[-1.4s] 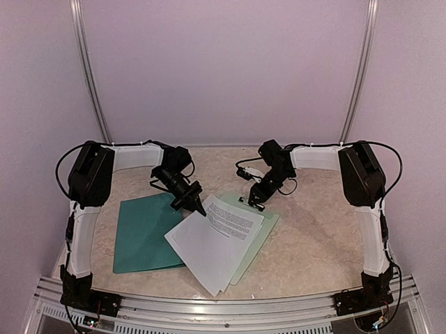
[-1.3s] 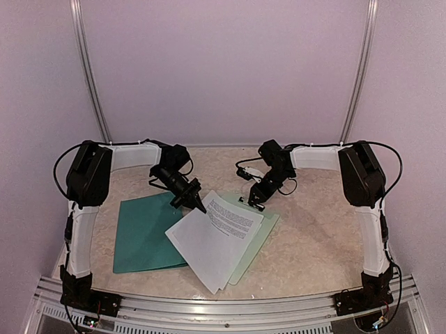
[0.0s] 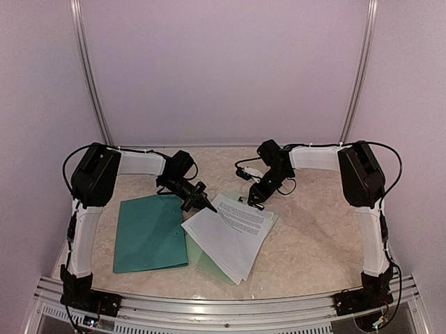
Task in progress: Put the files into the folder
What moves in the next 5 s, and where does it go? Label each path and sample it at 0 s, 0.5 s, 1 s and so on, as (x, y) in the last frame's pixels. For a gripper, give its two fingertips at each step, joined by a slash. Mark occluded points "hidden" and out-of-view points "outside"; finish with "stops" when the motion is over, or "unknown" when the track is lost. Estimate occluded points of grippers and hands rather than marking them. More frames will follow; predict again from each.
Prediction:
robot's left gripper: (216, 212)/(216, 212) (218, 208)/(218, 208) (218, 207)/(218, 207) (216, 205)/(216, 205) (216, 204)/(216, 204) (216, 203)/(216, 203) (216, 206)/(216, 206) (215, 208)/(216, 206) (214, 209)/(216, 207) (200, 216)/(210, 207) (181, 198)/(201, 190)
robot's right gripper: (250, 203)/(252, 202) (250, 203)/(252, 202) (250, 203)/(252, 202) (249, 203)/(251, 201) (249, 203)/(251, 201) (248, 203)/(250, 202) (248, 203)/(250, 202) (248, 204)/(250, 202) (245, 206)/(252, 200) (244, 204)/(258, 192) (252, 199)/(267, 185)

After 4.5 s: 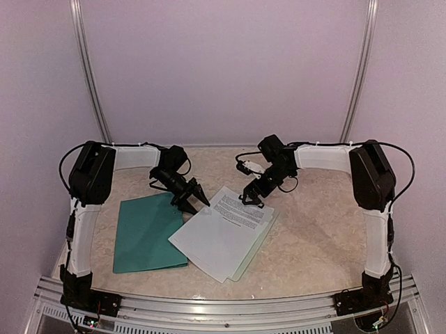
stack of white printed papers: (222, 233) (222, 233) (222, 233) (222, 233) (225, 226) (228, 221) stops
pale green clipboard: (231, 233) (231, 233) (231, 233) (231, 232) (233, 223) (234, 217) stops
robot's left gripper: (199, 215)/(209, 205) (180, 199)/(201, 191) (190, 208)/(212, 204) (202, 213)/(223, 208) (203, 215)/(223, 207) (197, 210)/(218, 202) (187, 202)/(210, 194) (157, 186)/(184, 182) (133, 157)/(160, 155) (128, 153)/(154, 155) (131, 156)/(157, 158)
robot's right gripper: (244, 202)/(258, 190) (253, 202)/(268, 187) (265, 231)/(285, 220) (256, 229)/(275, 223) (249, 212)/(269, 207) (247, 192)/(265, 186) (254, 188)/(274, 180) (269, 181)/(292, 172) (299, 154)/(327, 148) stops

